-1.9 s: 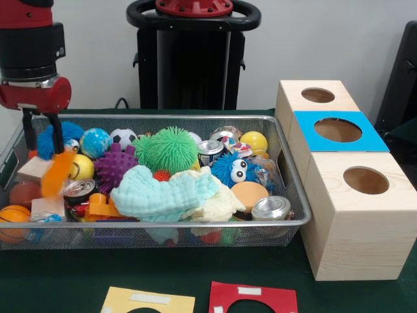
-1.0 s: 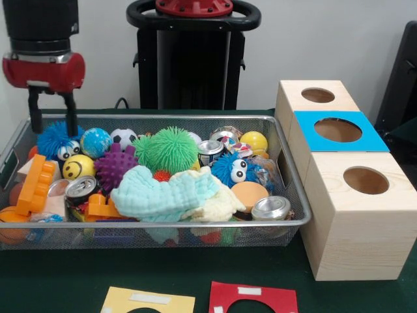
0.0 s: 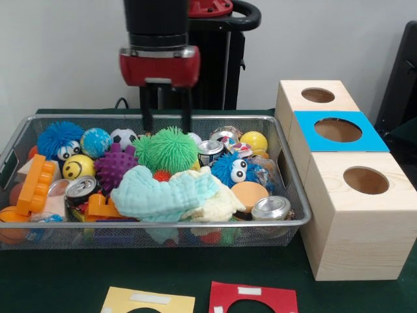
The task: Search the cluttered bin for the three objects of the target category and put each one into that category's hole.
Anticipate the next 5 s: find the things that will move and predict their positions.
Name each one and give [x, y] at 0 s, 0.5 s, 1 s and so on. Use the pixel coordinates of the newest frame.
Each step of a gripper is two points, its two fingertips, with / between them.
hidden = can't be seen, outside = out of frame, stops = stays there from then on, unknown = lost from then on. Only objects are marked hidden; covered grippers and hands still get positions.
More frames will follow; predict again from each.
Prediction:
light blue cloth: [162, 197] [162, 197] [162, 197] [160, 196] [161, 194] [160, 196] [158, 195] [132, 175] [111, 150] [104, 147] [105, 156]
pale yellow cloth: [208, 199] [208, 199] [208, 199] [208, 199] [208, 200] [209, 202] [207, 199] [178, 179] [137, 139] [123, 131] [126, 140]
gripper: [180, 133]/[152, 132] [238, 172]/[211, 173] [220, 191]/[195, 190] [190, 188]/[166, 185] [186, 196]/[163, 192] [189, 209]/[166, 205] [179, 206]/[179, 206] [150, 172]/[150, 172] [97, 109]/[97, 109] [76, 100]/[76, 100] [78, 121]/[78, 121]

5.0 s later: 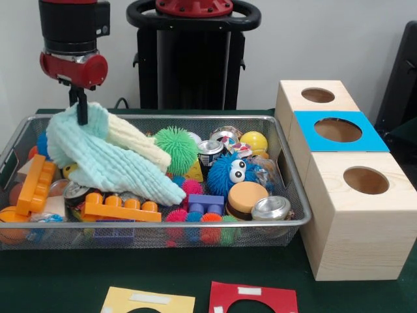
light blue cloth: [105, 156] [93, 147] [66, 136] [64, 139] [70, 150] [81, 163] [85, 166] [82, 163] stops
pale yellow cloth: [126, 140] [111, 133] [91, 123] [88, 126] [94, 134] [107, 138] [117, 140] stops
gripper: [77, 122]/[77, 122] [58, 114]/[58, 114] [39, 92]/[39, 92] [32, 93]/[32, 93] [44, 122]/[44, 122] [79, 144]/[79, 144] [91, 151]/[91, 151] [93, 147]/[74, 144] [92, 146]/[69, 142] [91, 135]/[69, 130] [143, 109]/[119, 103]

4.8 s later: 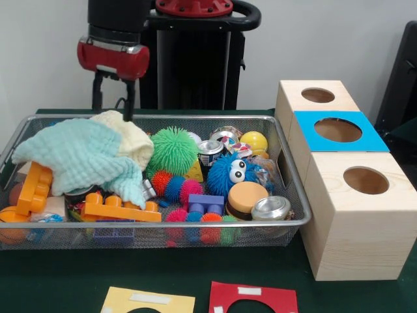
gripper: [121, 119]/[97, 113] [168, 99]/[144, 93] [183, 89]/[158, 81] [191, 115]/[171, 104] [129, 110]/[121, 96] [61, 78]/[63, 65] [79, 89]/[79, 75] [116, 118]/[112, 102] [159, 139]/[151, 124] [235, 145]/[222, 131] [282, 154]/[264, 140]

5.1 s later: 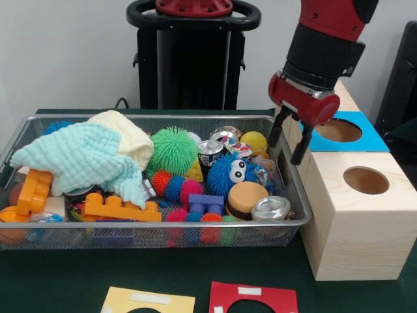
blue spiky ball with eyes: [232, 174] [232, 174] [232, 174] [232, 174] [232, 174] [231, 174] [229, 174] [229, 174] [229, 174] [227, 175] [224, 175]
gripper: [285, 158]/[267, 144] [286, 183]/[267, 172] [262, 183]/[246, 171] [231, 170]/[218, 157] [228, 171]/[217, 158] [264, 169]/[250, 157] [285, 156]/[270, 146] [282, 157]/[266, 148] [278, 160]/[261, 151] [255, 159]/[241, 149] [241, 160]/[228, 149]

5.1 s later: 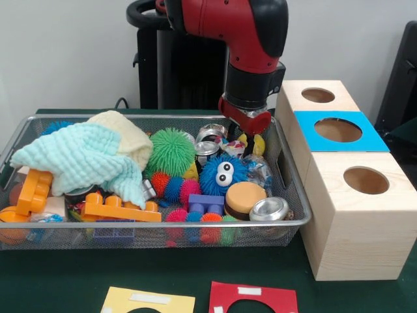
blue spiky ball with eyes: [223, 175] [224, 175] [225, 175] [225, 175] [215, 177] [214, 177] [213, 177] [210, 177] [204, 179] stops
small brown teddy bear: [257, 169] [258, 170] [260, 168] [260, 168] [263, 171] [262, 171] [261, 170] [258, 168] [245, 168] stops
crumpled silver-blue wrapper: [258, 173] [260, 175] [263, 180] [263, 180] [252, 179] [250, 179] [249, 179] [246, 177] [238, 175] stops
multicoloured candy wrapper: [232, 148] [235, 149] [236, 148] [236, 148] [237, 150] [237, 150] [236, 149] [233, 149] [221, 145] stops
gripper: [241, 160]/[228, 149] [246, 161]/[233, 151] [265, 160]/[251, 150] [270, 164]/[255, 155] [268, 188]/[254, 178] [267, 190]/[252, 180] [266, 190]/[251, 180] [263, 188]/[247, 178] [248, 186]/[232, 177] stops

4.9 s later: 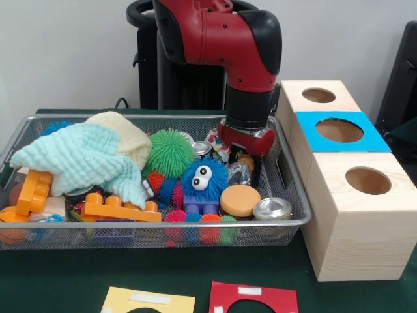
small brown teddy bear: [244, 166] [243, 166] [243, 166] [244, 166] [246, 164] [249, 160] [248, 157] [245, 154] [245, 152] [241, 150] [234, 148]
crumpled silver-blue wrapper: [238, 175] [237, 175] [237, 175] [238, 175] [240, 175] [245, 177] stops
multicoloured candy wrapper: [220, 145] [220, 145] [220, 145] [220, 145] [221, 146] [223, 146] [223, 145] [222, 144] [222, 143] [219, 140] [215, 139]
gripper: [248, 184]/[231, 177] [248, 184]/[232, 177] [248, 184]/[232, 177] [249, 184]/[232, 177] [250, 183]/[233, 177] [256, 178]/[238, 172] [253, 172]/[235, 166] [250, 169]/[232, 163] [250, 167]/[232, 160] [247, 161]/[230, 155] [233, 156]/[233, 156]

